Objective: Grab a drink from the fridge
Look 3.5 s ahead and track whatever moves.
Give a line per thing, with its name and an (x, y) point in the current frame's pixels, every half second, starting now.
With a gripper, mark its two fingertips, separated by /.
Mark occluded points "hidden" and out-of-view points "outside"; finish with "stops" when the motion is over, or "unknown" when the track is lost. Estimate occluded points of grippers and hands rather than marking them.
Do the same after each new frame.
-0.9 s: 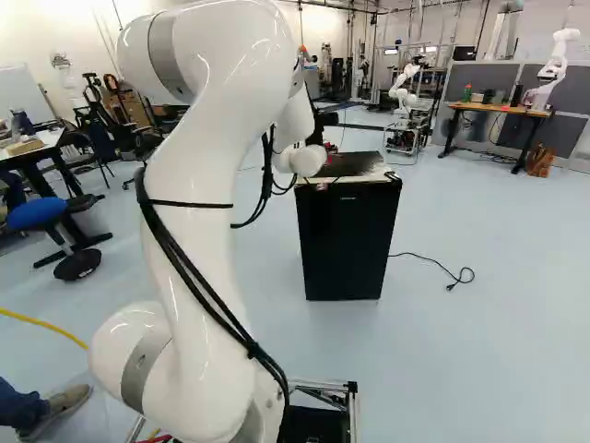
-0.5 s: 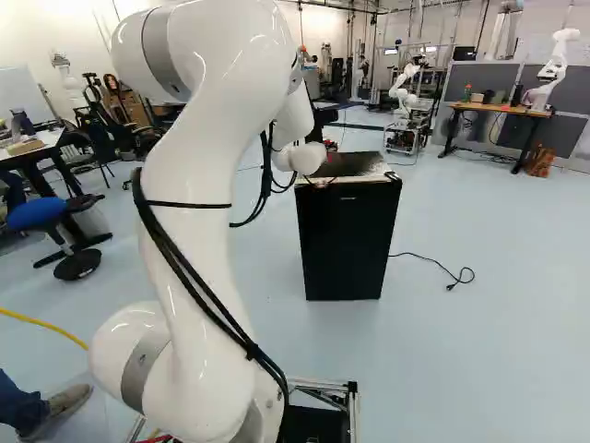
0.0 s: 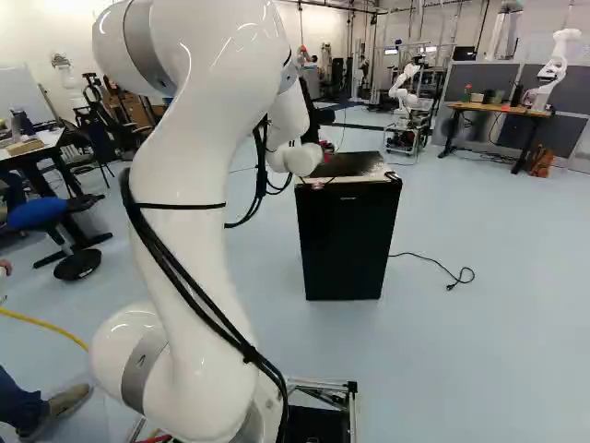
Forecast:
red soda can: (324, 153) (316, 157) (303, 167) (291, 177) (279, 193) (274, 207) (271, 214) (271, 215)
robot's right gripper: (318, 147)/(330, 146) (311, 150)/(324, 149) (301, 158)/(313, 157) (287, 172)/(301, 172) (278, 188)/(292, 188) (272, 200)/(287, 201) (269, 207)/(285, 208) (269, 208)/(284, 208)

